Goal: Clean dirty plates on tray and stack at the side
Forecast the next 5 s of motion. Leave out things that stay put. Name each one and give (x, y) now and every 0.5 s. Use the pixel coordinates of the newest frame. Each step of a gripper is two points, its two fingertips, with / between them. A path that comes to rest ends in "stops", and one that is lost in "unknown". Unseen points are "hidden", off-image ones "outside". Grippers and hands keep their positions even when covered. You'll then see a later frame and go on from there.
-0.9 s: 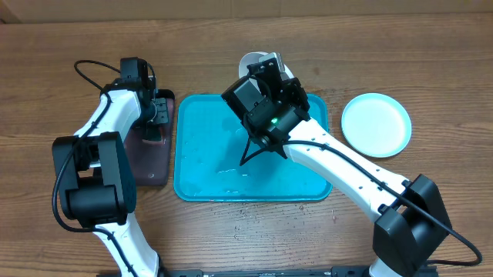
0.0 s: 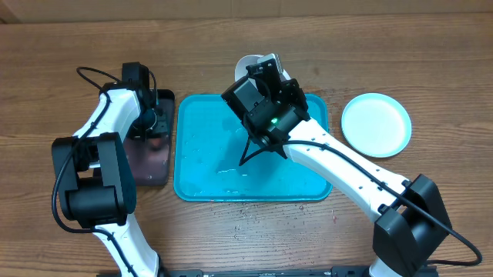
white plate: (264, 82) (264, 82) (308, 80) (351, 79) (371, 96) (377, 125) stops
green and pink sponge: (155, 134) (149, 125) (149, 124) stops
robot's left gripper: (154, 135)/(155, 135) (135, 126)/(157, 123) (140, 120)/(162, 115) (144, 118)/(166, 113) (144, 119)/(167, 113) (144, 120)/(167, 114) (140, 141)/(171, 130) (123, 140)/(163, 129) (116, 159)/(159, 150) (118, 160)/(160, 150) (121, 160)/(162, 150)
robot's right gripper: (295, 86)/(295, 86) (295, 86)/(295, 86) (299, 89)/(299, 89) (374, 92)/(374, 92) (405, 134)/(405, 134) (386, 116)/(403, 134) (327, 119)/(360, 124) (336, 111)/(375, 114) (360, 122)/(406, 124) (355, 122)/(399, 125) (364, 107)/(410, 108)

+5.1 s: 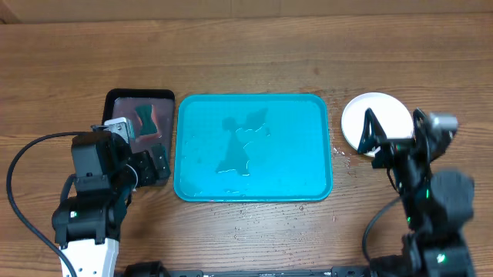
robot's left gripper: (122, 160)/(163, 150) (128, 162)/(167, 152) (134, 167)/(171, 157) (137, 172)/(174, 162) (138, 173)/(174, 163) (130, 157)/(168, 148) (120, 145)/(160, 139) (120, 157)/(162, 154) (126, 164)/(166, 161) stops
robot's right gripper: (369, 112)/(415, 112) (372, 143)/(415, 142) (361, 153)/(400, 152) (356, 155)/(395, 154) stops

